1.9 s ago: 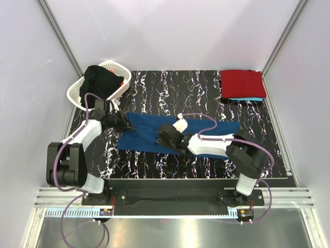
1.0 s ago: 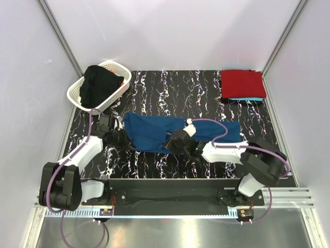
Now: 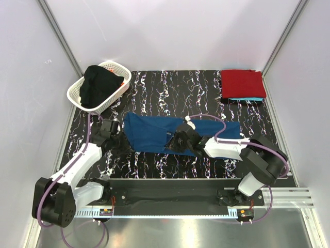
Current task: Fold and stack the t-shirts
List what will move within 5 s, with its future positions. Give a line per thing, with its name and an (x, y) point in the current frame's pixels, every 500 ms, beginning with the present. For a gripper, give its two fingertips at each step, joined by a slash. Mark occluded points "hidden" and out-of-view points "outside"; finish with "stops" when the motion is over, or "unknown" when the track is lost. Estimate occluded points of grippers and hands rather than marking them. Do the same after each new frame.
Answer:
left gripper: (132, 151)/(134, 150) (136, 150)/(140, 147) (138, 151)/(141, 149) (137, 150)/(141, 148) (140, 145)/(143, 143) (141, 144)/(144, 142) (141, 144)/(144, 142) (141, 142)/(144, 139) (141, 139)/(144, 137) (140, 135)/(143, 133) (136, 132)/(140, 129)
right gripper: (165, 146)/(167, 148) (163, 149)/(168, 151) (164, 151)/(169, 153) (163, 150)/(168, 152) (162, 148)/(166, 151) (162, 147)/(166, 150) (164, 146)/(167, 148) (165, 146)/(167, 149) (165, 146)/(167, 148) (166, 138)/(168, 140) (163, 129)/(166, 132)

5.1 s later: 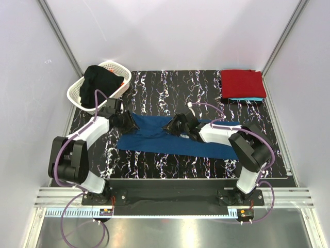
left gripper: (135, 132)/(139, 129) (136, 132)/(141, 129) (135, 132)/(139, 130) (134, 132)/(136, 131) (133, 132)/(135, 130) (134, 132)/(135, 130) (135, 131)/(137, 129) (138, 130)/(140, 129) (142, 126)/(143, 124) (144, 123)/(145, 122) (138, 120)/(140, 119)
right gripper: (162, 128)/(165, 131) (162, 127)/(165, 130) (162, 127)/(165, 130) (162, 127)/(165, 130) (163, 128)/(166, 130) (165, 129)/(167, 131) (166, 130)/(168, 132) (166, 130)/(168, 132) (166, 132)/(168, 134) (165, 136)/(168, 138) (159, 134)/(163, 137)

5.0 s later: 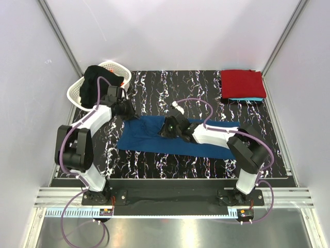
left gripper: (138, 119)/(140, 118) (135, 133)/(139, 131) (136, 133)/(141, 131) (136, 134)/(140, 132) (136, 135)/(139, 133) (136, 136)/(139, 133) (138, 133)/(141, 131) (141, 130)/(144, 128) (145, 128)/(147, 127) stops
right gripper: (159, 134)/(162, 136) (164, 133)/(168, 136) (164, 133)/(167, 135) (166, 134)/(169, 136) (168, 135)/(170, 137) (169, 136)/(172, 138) (169, 135)/(172, 138) (167, 134)/(170, 137) (163, 134)/(167, 137) (166, 130)/(170, 133) (167, 129)/(171, 132)

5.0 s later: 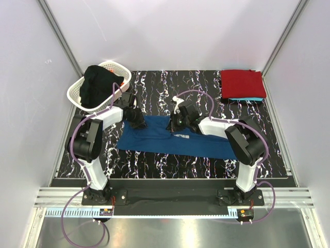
blue t-shirt: (178, 136) (178, 136) (178, 136) (178, 136) (178, 136) (178, 136) (178, 136) (178, 136) (179, 136) (182, 133) (189, 127)
left gripper: (144, 128)/(147, 127) (143, 128)/(146, 126) (141, 126)/(145, 124) (140, 130)/(144, 128) (139, 135)/(144, 133) (136, 129)/(140, 127) (131, 118)/(135, 117) (131, 117)/(136, 115) (142, 133)/(146, 132) (147, 123)/(151, 122) (158, 108)/(161, 107)
right gripper: (167, 129)/(171, 132) (171, 129)/(175, 131) (170, 128)/(175, 130) (169, 130)/(174, 131) (168, 132)/(173, 133) (167, 129)/(172, 131) (166, 125)/(171, 127) (176, 116)/(181, 119) (205, 113)/(208, 118) (231, 128)/(237, 137) (234, 135)/(241, 147)

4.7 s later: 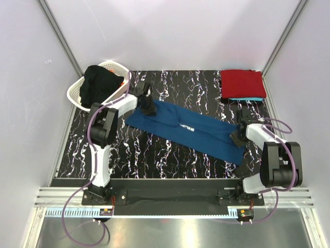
blue t-shirt: (186, 130) (191, 124) (192, 123) (192, 123) (191, 124) (183, 127) (176, 131) (176, 130) (177, 124) stops
left gripper: (153, 115)/(156, 114) (163, 102)/(166, 100) (172, 94)/(178, 91) (188, 121)/(193, 120) (187, 135)/(191, 135) (169, 135)/(173, 134) (149, 118)/(153, 117) (149, 105)/(153, 103) (157, 93)/(160, 91) (157, 118)/(161, 117) (157, 146)/(162, 145)
right gripper: (230, 136)/(238, 146) (238, 135)/(243, 147) (238, 121)/(244, 133) (235, 115)/(242, 128) (232, 115)/(239, 127) (227, 118)/(236, 128) (222, 121)/(231, 130) (221, 120)/(229, 129) (213, 127)/(221, 134) (209, 131)/(218, 137) (204, 135)/(214, 141)

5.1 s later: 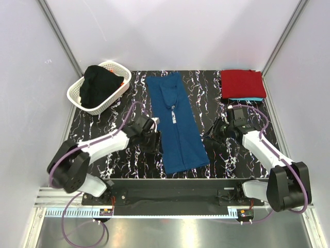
blue t-shirt: (177, 124) (177, 124) (177, 124) (170, 126) stops
left gripper: (157, 154)/(162, 153) (164, 167)/(169, 166) (165, 168)/(168, 167) (147, 167)/(150, 166) (144, 163)/(149, 160) (154, 164)/(160, 161) (154, 167)/(160, 166) (146, 162)/(152, 160) (144, 165)/(148, 163) (143, 168)/(148, 166) (144, 169)/(149, 167)
right gripper: (203, 136)/(213, 142) (203, 138)/(213, 144) (205, 144)/(213, 150) (197, 151)/(206, 155) (188, 155)/(194, 159) (187, 160)/(193, 163) (189, 165)/(195, 167) (183, 159)/(190, 162) (187, 162)/(192, 165) (186, 164)/(192, 167) (186, 167)/(192, 170)

